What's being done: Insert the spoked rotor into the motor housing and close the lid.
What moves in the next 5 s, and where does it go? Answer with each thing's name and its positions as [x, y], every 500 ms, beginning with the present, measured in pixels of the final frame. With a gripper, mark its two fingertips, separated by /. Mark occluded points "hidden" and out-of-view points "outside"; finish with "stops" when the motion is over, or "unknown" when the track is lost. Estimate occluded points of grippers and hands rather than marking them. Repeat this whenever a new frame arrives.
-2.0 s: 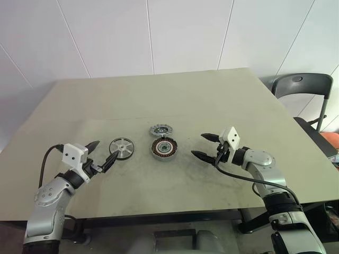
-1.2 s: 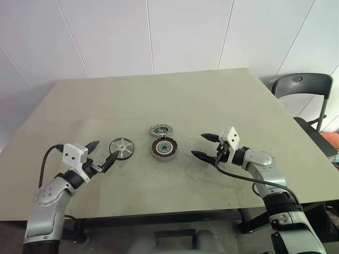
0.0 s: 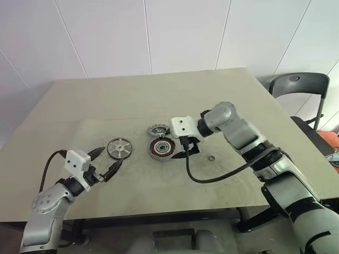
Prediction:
motor housing with copper coils: [162, 149] [162, 149] [161, 149] [160, 148] [160, 148] [165, 160] [162, 172] [162, 175] stops
grey round motor lid: [159, 130] [159, 130] [158, 130] [156, 132] [153, 134] [159, 142] [157, 150] [156, 152] stops
right gripper: [166, 135]/[171, 158] [160, 143]/[169, 161] [158, 143]/[168, 161] [159, 145]/[166, 159] [159, 147]/[165, 157] [166, 158]/[171, 168] [164, 168]/[170, 177] [151, 153]/[162, 172] [175, 133]/[173, 150] [202, 138]/[194, 153] [211, 146]/[203, 160]

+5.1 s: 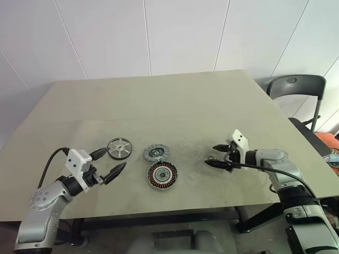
small metal bearing ring: [211, 158] [211, 158] [207, 158] [186, 158] [167, 167] [160, 173] stops
left gripper: [110, 148]/[127, 162] [110, 148]/[127, 162] [110, 147]/[127, 161] [113, 151]/[129, 166] [123, 163]/[136, 183] [124, 163]/[136, 183] [123, 164]/[135, 185] stops
right gripper: [212, 148]/[204, 161] [211, 150]/[205, 163] [205, 155]/[203, 160] [184, 154]/[185, 160] [164, 163]/[167, 170] [158, 170]/[160, 176] [159, 170]/[160, 176] [157, 168]/[160, 176] [153, 156]/[158, 172] [157, 162]/[158, 171] [160, 173]/[161, 176]

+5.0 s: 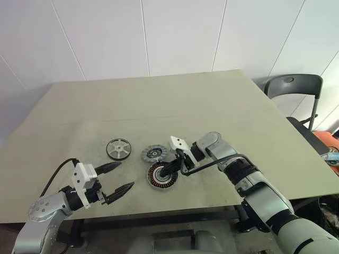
spoked rotor: [118, 149] [118, 149] [118, 149] [118, 149] [118, 149] [118, 149] [118, 149] [122, 147] [143, 151] [161, 158] [165, 166]
left gripper: [121, 162]/[135, 182] [113, 158]/[129, 173] [104, 149]/[115, 155] [110, 144]/[109, 150] [115, 145]/[112, 152] [117, 145]/[114, 152] [117, 147]/[114, 152] [118, 148]/[117, 152] [138, 153]/[136, 157] [155, 160]/[153, 164] [160, 167]/[157, 170]
right gripper: [160, 173]/[161, 176] [158, 161]/[159, 163] [164, 151]/[166, 161] [165, 143]/[169, 164] [164, 142]/[168, 164] [167, 140]/[170, 162] [176, 136]/[177, 156] [177, 134]/[178, 154] [178, 134]/[178, 154] [188, 137]/[188, 157] [196, 140]/[197, 159]

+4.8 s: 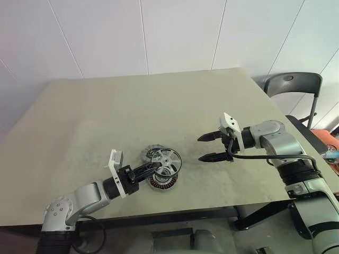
motor housing with copper coils: [162, 176] [162, 176] [162, 176] [160, 176] [161, 173] [161, 168] [162, 166] [160, 168] [159, 170] [150, 171] [147, 173]
grey round motor lid: [154, 153] [154, 153] [155, 153] [153, 154] [154, 153] [152, 150] [151, 149] [141, 156] [139, 157] [140, 152] [142, 151]
spoked rotor: [166, 162] [163, 171] [163, 173] [158, 173] [162, 171] [163, 165] [165, 164] [161, 165] [161, 167] [151, 169] [148, 171]
left gripper: [161, 164]/[158, 167] [157, 171]/[155, 175] [157, 172]/[155, 176] [149, 167]/[150, 175] [153, 161]/[153, 169] [158, 154]/[157, 161] [163, 151]/[160, 158] [159, 160]/[156, 166] [158, 160]/[154, 168] [140, 155]/[141, 162] [132, 156]/[131, 162]
right gripper: [197, 140]/[198, 159] [194, 140]/[195, 159] [193, 140]/[194, 159] [193, 140]/[193, 159] [191, 140]/[192, 160] [189, 140]/[190, 160] [188, 141]/[189, 160] [188, 141]/[188, 160] [187, 141]/[187, 160] stops

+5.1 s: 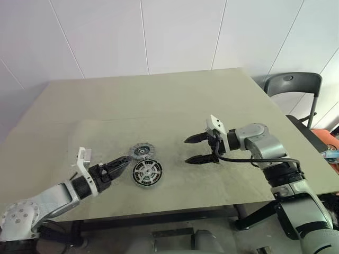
motor housing with copper coils: [147, 174] [146, 174] [144, 174] [143, 174] [143, 174] [143, 174] [140, 175] [138, 175] [138, 175] [139, 164] [158, 156]
grey round motor lid: [142, 151] [141, 152] [140, 152] [138, 152] [138, 152] [138, 152] [134, 153] [133, 153] [132, 153] [147, 145] [182, 148]
spoked rotor: [147, 172] [146, 172] [145, 172] [143, 173] [143, 173] [143, 173] [140, 174] [138, 174] [138, 174] [138, 162] [158, 154]
left gripper: [131, 157]/[129, 162] [117, 155]/[119, 162] [106, 155]/[117, 164] [95, 155]/[114, 167] [95, 158]/[114, 169] [93, 161]/[112, 170] [94, 158]/[113, 168] [92, 161]/[111, 171] [91, 159]/[111, 169] [92, 157]/[112, 168] [93, 157]/[113, 168]
right gripper: [184, 142]/[185, 161] [169, 145]/[169, 160] [156, 150]/[157, 159] [144, 156]/[145, 158] [142, 144]/[144, 148] [151, 150]/[153, 151] [155, 155]/[169, 175] [149, 164]/[171, 174] [147, 166]/[162, 174] [145, 158]/[157, 169] [160, 150]/[171, 163]

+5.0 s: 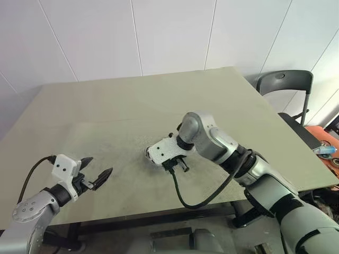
motor housing with copper coils: [158, 156] [155, 165] [156, 165] stops
grey round motor lid: [182, 148] [185, 164] stops
spoked rotor: [158, 154] [155, 164] [156, 164] stops
left gripper: [93, 157]/[113, 168] [97, 158]/[116, 168] [98, 157]/[117, 168] [99, 155]/[117, 165] [100, 153]/[118, 164] [100, 153]/[118, 164] [100, 153]/[118, 164] [100, 153]/[119, 163] [102, 152]/[120, 163] [104, 153]/[122, 164] [105, 153]/[123, 164]
right gripper: [160, 150]/[171, 163] [158, 161]/[160, 175] [155, 153]/[153, 176] [172, 146]/[178, 148] [184, 151]/[191, 156] [190, 155]/[197, 161] [191, 158]/[198, 165] [193, 165]/[195, 167] [196, 167]/[200, 169] [189, 171]/[195, 175] [183, 173]/[189, 179]

